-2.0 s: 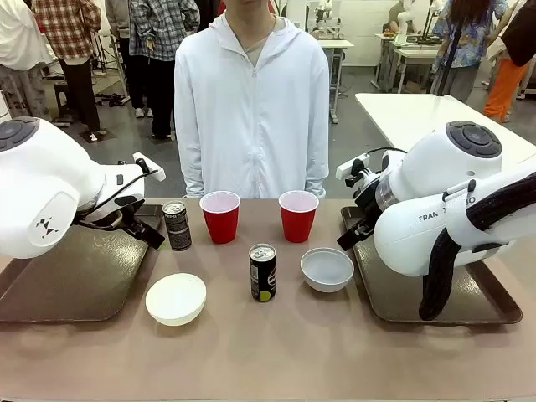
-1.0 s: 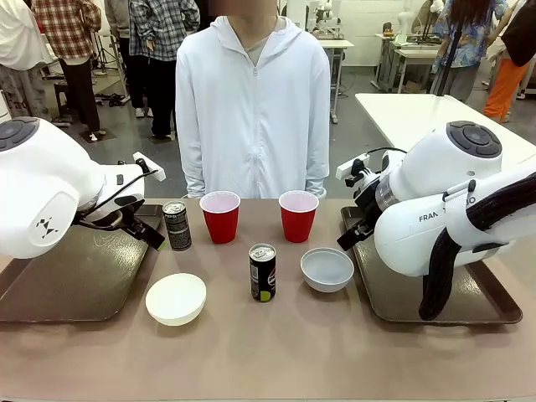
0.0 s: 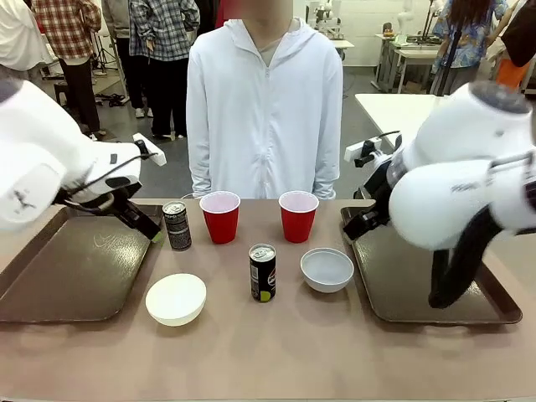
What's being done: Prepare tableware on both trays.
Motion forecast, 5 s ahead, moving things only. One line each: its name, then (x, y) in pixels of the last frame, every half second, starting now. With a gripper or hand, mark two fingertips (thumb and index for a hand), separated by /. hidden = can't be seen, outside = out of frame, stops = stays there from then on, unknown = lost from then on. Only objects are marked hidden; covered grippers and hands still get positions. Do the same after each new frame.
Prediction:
red plastic cup: (298, 215) (298, 215) (298, 215) (298, 215) (298, 215) (298, 215) (298, 215) (298, 215) (295, 204) (276, 151) (255, 99)
hand on the right: outside outside outside outside outside outside outside outside (282, 200)/(310, 209) (271, 152)/(278, 161) (261, 106)/(241, 114)
robot's left gripper: (157, 239)/(130, 218) (106, 251)/(79, 231) (106, 249)/(79, 232) (27, 199)/(15, 213) outside outside outside outside (62, 213)/(21, 223) (140, 266)/(97, 258) (162, 297)/(122, 290)
robot's right gripper: (380, 223)/(349, 239) (434, 254)/(398, 267) (436, 255)/(401, 264) (488, 267)/(477, 244) (528, 276)/(521, 243) stops

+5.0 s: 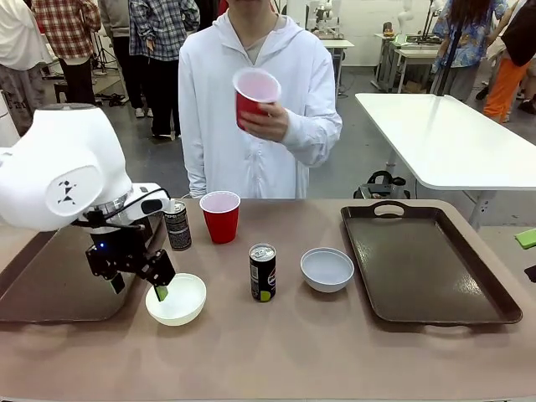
red plastic cup: (255, 99) (381, 182) (421, 207) (429, 212) stops
red plastic cup: (220, 216) (220, 216) (220, 216) (220, 216) (220, 216) (220, 216) (220, 216) (220, 216) (220, 216) (221, 217) (181, 179)
white bowl: (176, 299) (176, 299) (176, 299) (180, 296) (178, 296) (167, 287) (126, 245) (88, 231) (52, 224) (31, 220) (42, 228)
hand on the left: outside outside outside outside outside outside outside outside outside (240, 208)/(205, 229) (200, 173)/(165, 188)
hand on the right: (261, 106)/(241, 114) (360, 175)/(400, 186) (394, 201)/(428, 201) (335, 198)/(349, 199) outside outside outside outside outside outside outside
robot's left gripper: (162, 297)/(122, 290) (165, 297)/(144, 293) (163, 296)/(149, 293) (158, 285)/(156, 285) (156, 286)/(156, 286) (142, 272)/(142, 272) (103, 231)/(103, 231) (42, 209)/(41, 209) outside outside (14, 219)/(14, 219)

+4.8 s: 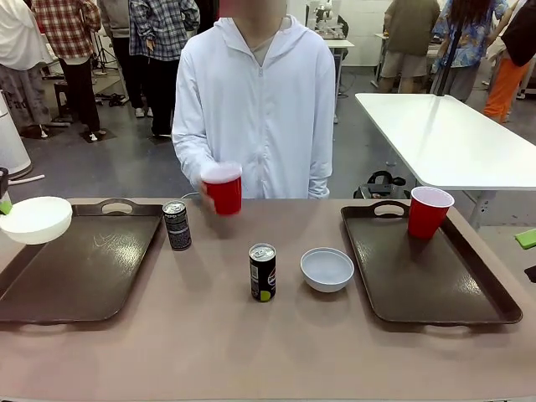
red plastic cup: (223, 188) (117, 167) (100, 195) (85, 218) stops
white bowl: (35, 220) (53, 240) (25, 257) (9, 271) (35, 270) (60, 268) (81, 267) stops
hand on the left: (240, 181)/(209, 200) (141, 161)/(99, 171) (120, 179)/(82, 184) (104, 194)/(69, 194) outside outside outside outside outside outside outside
hand on the right: outside outside outside outside outside outside outside outside outside (296, 188)/(292, 195) (275, 196)/(276, 203)
robot's left gripper: (6, 211)/(5, 211) (26, 230)/(25, 230) outside outside (29, 226)/(29, 226) (58, 248)/(57, 248) (74, 252)/(40, 250) (56, 263)/(31, 262) (31, 258)/outside (25, 254)/outside (26, 254)/outside

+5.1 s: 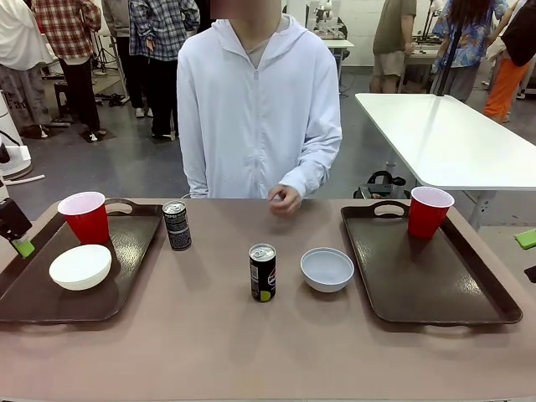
black soda can: (177, 225) (177, 225) (180, 225) (201, 195) (234, 145) (272, 117) (336, 175) (386, 222) stops
hand on the right: (270, 198)/(271, 205) (195, 204)/(188, 226) (186, 210)/(176, 229) (200, 185)/(190, 199) (228, 138)/(221, 146) (264, 113)/(261, 116) (325, 176)/(335, 175) (374, 227)/(394, 223) outside outside outside
robot's left gripper: (26, 254)/outside (0, 204)/outside outside outside stops
robot's right gripper: (529, 278)/(518, 245) outside/(531, 251) (533, 273)/(490, 249) (467, 270)/(417, 256) (480, 266)/(430, 251) (435, 230)/(388, 221) (412, 237)/(364, 236) (488, 272)/(426, 270) (426, 247)/(375, 245) (366, 234)/(325, 234) (366, 235)/(325, 234)

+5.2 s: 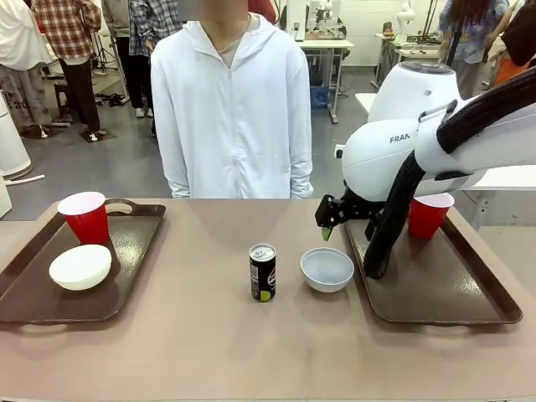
grey bowl: (327, 270) (327, 270) (327, 270) (326, 265) (326, 260) (344, 256) (402, 258) (435, 256) (430, 259) (410, 268) (405, 270)
black soda can: (263, 272) (263, 272) (263, 272) (263, 272) (263, 272) (263, 272) (261, 269) (244, 211) (217, 139) (195, 147) (121, 210)
hand on the left: outside outside outside outside (218, 186)/(214, 198) (241, 230)/(224, 252) (274, 257)/(249, 281) (257, 206)/(244, 222) (231, 135)/(226, 149) (205, 127)/(199, 152) (136, 209)/(106, 210)
robot's right gripper: (365, 238)/(325, 238) (358, 254)/(320, 254) (355, 261)/(334, 260) (348, 261)/(347, 261) (348, 261)/(347, 261) (367, 247)/(366, 247) (434, 255)/(433, 255) (464, 254)/(463, 254) (462, 258)/(461, 258) (434, 264)/(433, 264) (441, 265)/(416, 267)

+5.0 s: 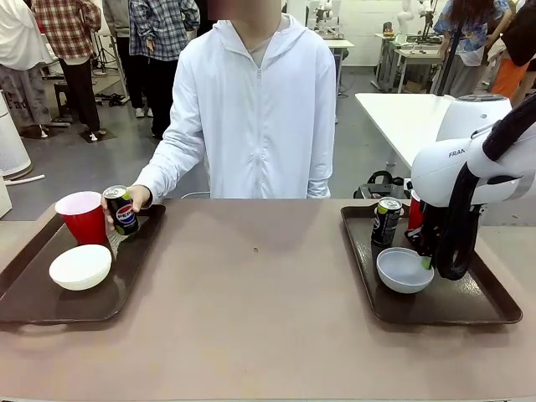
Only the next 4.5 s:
hand on the left: (136, 209)/(106, 210) (146, 222)/(106, 213) (201, 197)/(193, 202) outside outside outside outside outside outside outside
robot's right gripper: (441, 265)/(416, 267) (445, 261)/(419, 262) (475, 241)/(432, 243) (497, 240)/(452, 242) (497, 239)/(451, 241) (497, 239)/(451, 241) (497, 239)/(451, 241) (508, 232)/(485, 217) outside/(518, 173) outside

